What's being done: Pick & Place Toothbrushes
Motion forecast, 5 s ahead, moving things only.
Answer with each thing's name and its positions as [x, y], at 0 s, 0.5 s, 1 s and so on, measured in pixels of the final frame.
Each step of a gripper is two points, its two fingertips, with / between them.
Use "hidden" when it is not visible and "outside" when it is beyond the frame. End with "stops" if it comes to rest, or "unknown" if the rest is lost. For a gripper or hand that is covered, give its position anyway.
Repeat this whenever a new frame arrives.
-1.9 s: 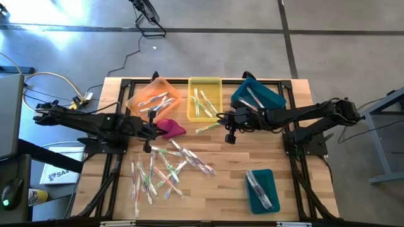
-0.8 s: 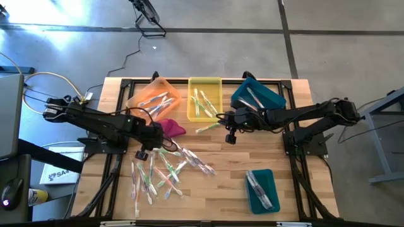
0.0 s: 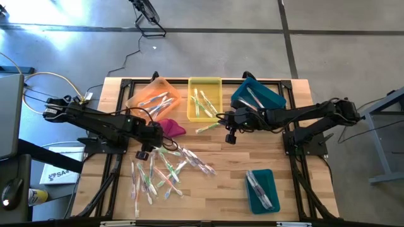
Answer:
wrapped green toothbrush: [165, 151] [165, 151] [165, 151] [166, 151] [167, 153] [169, 154] [171, 152] [176, 138] [187, 115] [191, 105] [192, 102]
robot's left gripper: [157, 143]/[155, 148] [155, 144]/[153, 149] [153, 146]/[151, 151] [156, 149]/[154, 154] [156, 151]/[156, 152] [159, 151]/[158, 152] [159, 147]/[159, 147] [168, 132]/[168, 133] [179, 111]/[179, 111] [185, 103]/[185, 104] [191, 99]/[191, 100]
robot's right gripper: [218, 122]/[218, 122] [218, 122]/[218, 122] [218, 122]/[218, 122] [218, 122]/[218, 122] [218, 122]/[218, 122] [218, 122]/[218, 122] [219, 122]/[219, 122] [219, 125]/[219, 125] [219, 125]/[219, 125] [218, 125]/[218, 125] [209, 117]/[209, 117]

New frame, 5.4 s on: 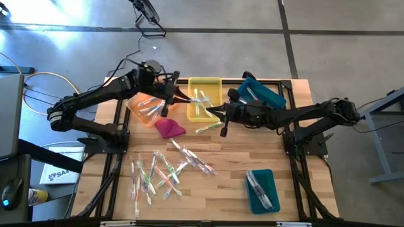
wrapped green toothbrush: [193, 100] [193, 103] [194, 103] [196, 103] [199, 103] [199, 103] [199, 103] [199, 103] [200, 104] [202, 104] [204, 102]
robot's left gripper: [190, 101]/[190, 102] [191, 105]/[191, 106] [191, 104]/[191, 105] [193, 105]/[193, 106] [196, 105]/[196, 105] [196, 105]/[195, 106] [196, 105]/[195, 106] [196, 105]/[195, 106] [197, 100]/[195, 108] [197, 100]/[195, 108] [191, 102]/[189, 110]
robot's right gripper: [207, 109]/[207, 109] [208, 106]/[209, 104] [200, 113]/[203, 102] [200, 108]/[203, 97] [200, 109]/[201, 102] stops

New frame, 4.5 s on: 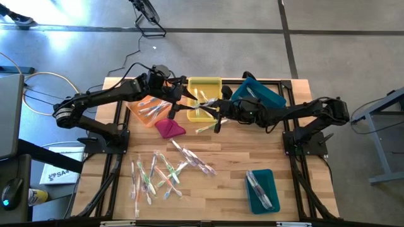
wrapped green toothbrush: [202, 104] [204, 102] [206, 96] [208, 91] [207, 96] [207, 98] [206, 100] stops
robot's left gripper: [197, 100]/[195, 108] [191, 102]/[189, 110] [173, 110]/[171, 118] [160, 114]/[159, 123] stops
robot's right gripper: [200, 106]/[201, 105] [201, 106]/[201, 105] [205, 94]/[205, 94] [205, 91]/[205, 90] [205, 96]/[206, 96] [207, 97]/[208, 96] [206, 95]/[210, 92] [204, 100]/[205, 99] [206, 110]/[206, 109] [207, 119]/[207, 119] [211, 125]/[211, 125]

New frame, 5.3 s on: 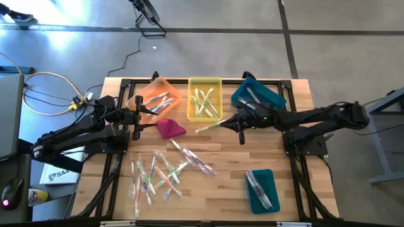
robot's left gripper: [159, 115]/[158, 124] [159, 115]/[158, 124] [162, 114]/[162, 118] stops
robot's right gripper: [220, 125]/[220, 124] [230, 123]/[230, 123] [231, 123]/[231, 123] [224, 125]/[224, 125] [207, 130]/[207, 130] [200, 131]/[200, 130] [202, 130]/[202, 126] [200, 135]/[200, 127] [201, 135]/[201, 129] [201, 136]/[201, 133] [201, 136]/[201, 135]

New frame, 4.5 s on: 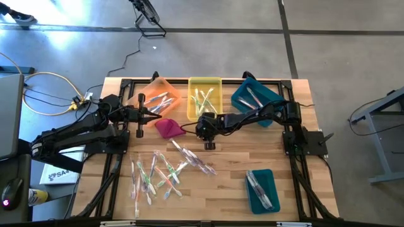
wrapped green toothbrush: hidden hidden hidden [211, 112] [206, 111] [201, 103] [200, 90] [201, 90] [201, 94] [201, 96] [201, 98]
robot's left gripper: [162, 117]/[162, 117] [162, 117]/[162, 117] [162, 117]/[162, 117] [162, 117]/[162, 117] [162, 116]/[162, 116] [162, 114]/[162, 114] [162, 108]/[162, 108] stops
robot's right gripper: [201, 136]/[201, 133] [201, 136]/[201, 135] [201, 134]/[200, 133] [199, 121]/[199, 120] [194, 107]/[194, 106] [190, 94]/[191, 93] [191, 80]/[192, 79] [195, 80]/[196, 79] [194, 84]/[195, 83] [194, 88]/[195, 87] [196, 89]/[197, 88]

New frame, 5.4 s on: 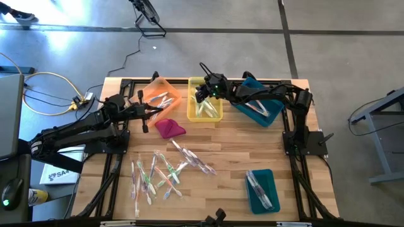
robot's left gripper: [163, 109]/[163, 109] [163, 109]/[163, 109] [163, 110]/[163, 110] [163, 110]/[163, 110] [163, 110]/[163, 110] [166, 114]/[166, 114] [169, 124]/[169, 124] [169, 123]/[169, 123] [171, 125]/[171, 125] [175, 134]/[175, 134] [178, 137]/[178, 137]
robot's right gripper: [197, 87]/[200, 85] [192, 88]/[194, 84] [197, 83]/[198, 82] [203, 90]/[203, 90] [201, 89]/[201, 89] [202, 100]/[202, 100] [201, 109]/[201, 109] [221, 107]/[221, 107] [232, 108]/[232, 108] stops

